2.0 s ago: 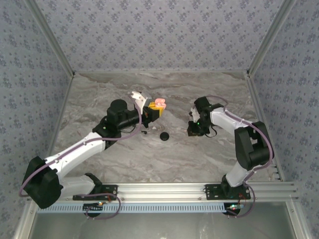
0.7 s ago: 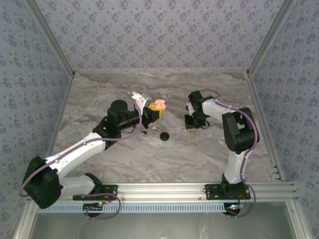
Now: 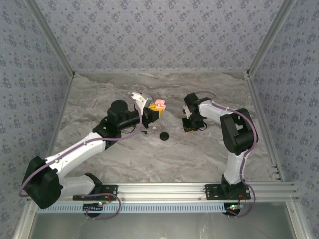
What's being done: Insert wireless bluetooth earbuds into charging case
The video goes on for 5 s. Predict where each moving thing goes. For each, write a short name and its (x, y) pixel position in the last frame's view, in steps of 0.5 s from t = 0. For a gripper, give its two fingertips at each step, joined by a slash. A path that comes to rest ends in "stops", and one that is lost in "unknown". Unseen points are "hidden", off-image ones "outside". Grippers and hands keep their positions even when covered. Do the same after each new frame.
pink earbud: (185, 131) (185, 131) (185, 131) (185, 131) (185, 131) (186, 132) (187, 132) (186, 130) (183, 123) (180, 117) (177, 113)
robot's right gripper: (191, 128)/(192, 128) (189, 125)/(194, 124) (185, 128)/(191, 126) (185, 128)/(190, 126) (185, 128)/(190, 126) (186, 128)/(189, 126) (187, 127)/(190, 126) (188, 126)/(191, 126) (185, 118)/(189, 118) (183, 110)/(186, 110) (178, 102)/(181, 102)

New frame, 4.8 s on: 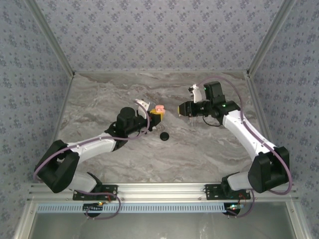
pink earbud: (179, 114) (175, 112) (170, 109) (168, 108) (166, 108) (165, 107) (165, 106) (163, 105) (163, 105) (163, 106) hidden
robot's left gripper: (160, 111)/(162, 112) (163, 111)/(164, 113) (164, 111)/(166, 112) (165, 111)/(166, 113) (165, 109)/(167, 111) (165, 109)/(167, 110) (165, 109)/(167, 110) (165, 107)/(166, 108) stops
robot's right gripper: (181, 106)/(184, 105) (175, 98)/(178, 97) (171, 98)/(174, 97) (169, 98)/(172, 97) (168, 98)/(171, 97) (167, 98)/(170, 97) (167, 95)/(170, 94) stops

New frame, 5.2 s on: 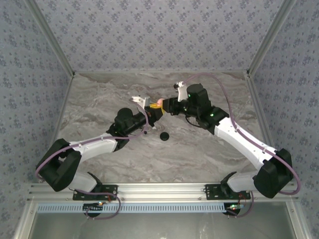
pink charging case: (161, 104) (161, 104) (162, 105) (163, 105) (163, 107) (160, 106) (158, 108) stops
robot's left gripper: (162, 104)/(164, 105) (162, 104)/(164, 106) (163, 106)/(165, 108) (164, 108)/(166, 109) (163, 108)/(165, 110) (159, 108)/(161, 110) (157, 110)/(159, 112) stops
robot's right gripper: (165, 97)/(169, 96) (166, 99)/(169, 98) (168, 99)/(170, 99) (170, 99)/(171, 99) (173, 98)/(175, 98) (183, 105)/(184, 105) (185, 129)/(187, 129) (185, 136)/(188, 136) (185, 133)/(191, 133) (183, 129)/(189, 126) (183, 130)/(188, 127)

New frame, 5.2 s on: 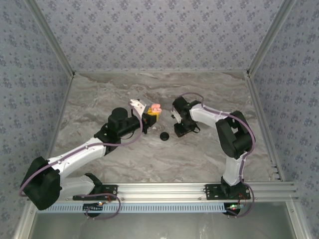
pink charging case: (156, 109) (156, 109) (156, 109) (157, 110) (159, 111) (161, 112) (162, 111) (162, 110) stops
pink earbud: (159, 110) (159, 110) (159, 110) (159, 111) (161, 112) (163, 112) (164, 112) (165, 110) (164, 109) (164, 109) hidden
pink earbud: (185, 133) (185, 133) (185, 134) (186, 133) (183, 126) (177, 116) (169, 107) (165, 106) stops
robot's left gripper: (156, 110)/(158, 112) (156, 110)/(158, 112) (156, 110)/(158, 112) (156, 112)/(158, 113) (159, 114)/(161, 115) (161, 113)/(163, 114) (163, 113)/(165, 114) (163, 111)/(165, 113) stops
robot's right gripper: (183, 131)/(188, 128) (183, 131)/(188, 128) (185, 130)/(188, 128) (186, 129)/(189, 128) (183, 119)/(186, 119) (179, 107)/(182, 107) (171, 98)/(174, 97) (167, 98)/(170, 97) stops

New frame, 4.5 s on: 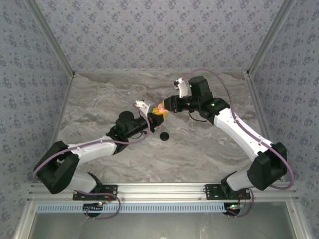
pink charging case: (162, 108) (162, 108) (162, 107) (162, 107) (162, 106) (161, 105) (160, 105) (160, 105) (162, 107) (169, 111) (169, 111)
pink earbud: (164, 109) hidden hidden hidden hidden hidden hidden hidden (165, 108) (171, 112) (172, 113)
pink earbud: (163, 106) (162, 106) (162, 105) (161, 105) (161, 105) (161, 105) (159, 106) (159, 106) (160, 108) (166, 112) (167, 113)
robot's left gripper: (164, 110)/(165, 111) (164, 110)/(165, 111) (163, 109)/(165, 111) (163, 108)/(165, 109) (163, 107)/(165, 109) (163, 107)/(165, 108) (162, 106)/(164, 107) (162, 106)/(164, 107) (163, 109)/(164, 111) (169, 113)/(170, 115) (170, 113)/(171, 115)
robot's right gripper: (165, 98)/(169, 98) (165, 98)/(168, 97) (165, 98)/(168, 97) (164, 96)/(167, 95) (165, 94)/(168, 94) (165, 95)/(168, 94) (164, 96)/(167, 95) (165, 98)/(171, 97) (176, 94)/(182, 93) (176, 99)/(177, 99) (173, 101)/(174, 101)

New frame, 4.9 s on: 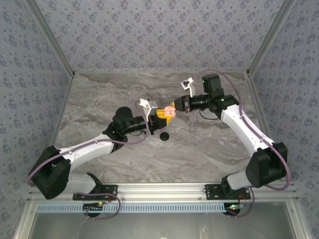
pink charging case: (170, 112) (167, 107) (164, 102) hidden hidden hidden hidden (163, 96) stops
robot's left gripper: (170, 113)/(171, 115) (168, 110)/(170, 112) (163, 103)/(165, 104) (158, 99)/(160, 99) (159, 99)/(161, 99) (161, 98)/(163, 97) (162, 95)/(165, 94) (157, 95)/(165, 94) (148, 94)/(155, 93) (152, 122)/(158, 122) (155, 138)/(158, 138)
robot's right gripper: (173, 101)/(174, 101) (173, 101)/(174, 100) (187, 98)/(189, 98) (195, 109)/(198, 109) (197, 114)/(200, 114) (197, 115)/(200, 115) (196, 116)/(199, 116) (195, 116)/(200, 117) (186, 122)/(191, 122) (176, 122)/(181, 122) (171, 124)/(173, 123)

